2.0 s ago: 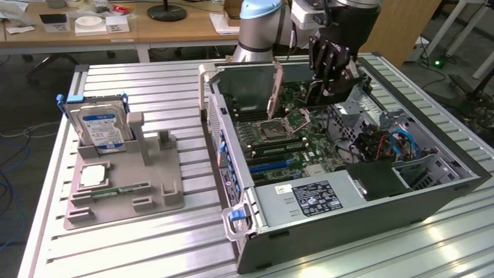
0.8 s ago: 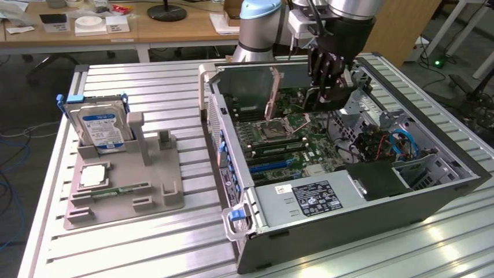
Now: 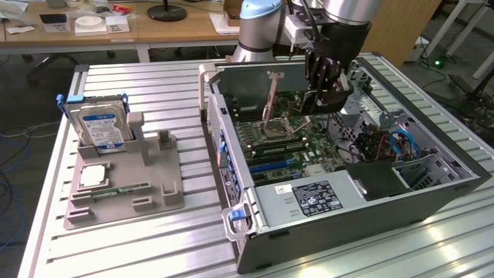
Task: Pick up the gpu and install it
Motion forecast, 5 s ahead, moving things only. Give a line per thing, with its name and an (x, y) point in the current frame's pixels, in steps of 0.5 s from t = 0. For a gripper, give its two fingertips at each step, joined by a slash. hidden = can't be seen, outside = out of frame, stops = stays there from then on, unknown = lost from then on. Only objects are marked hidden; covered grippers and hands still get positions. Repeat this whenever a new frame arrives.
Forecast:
graphics card with metal bracket: (303, 103) (297, 107) (293, 111) (289, 116) (285, 120) (283, 123) (283, 125) (281, 125) (280, 127) (280, 129) (279, 132)
gripper: (311, 105)/(315, 111) (307, 108)/(310, 114) (301, 112)/(305, 118) (300, 115)/(303, 122) (295, 119)/(299, 125) (292, 123)/(295, 129) (291, 125)/(294, 132) (289, 126)/(292, 132) (289, 127)/(292, 133) (289, 129)/(293, 135) (288, 132)/(291, 138)

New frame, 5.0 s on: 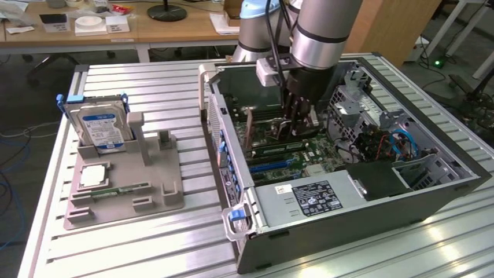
graphics card with metal bracket: (279, 132) (277, 135) (275, 138) (274, 140) (274, 142) (273, 144) (272, 146) (272, 147) stops
gripper: (288, 132)/(291, 138) (285, 135)/(288, 142) (284, 139)/(287, 145) (281, 142)/(284, 148) (281, 146)/(284, 152) (281, 147)/(284, 153) (281, 147)/(284, 154) (281, 148)/(283, 155) (281, 150)/(284, 156) stops

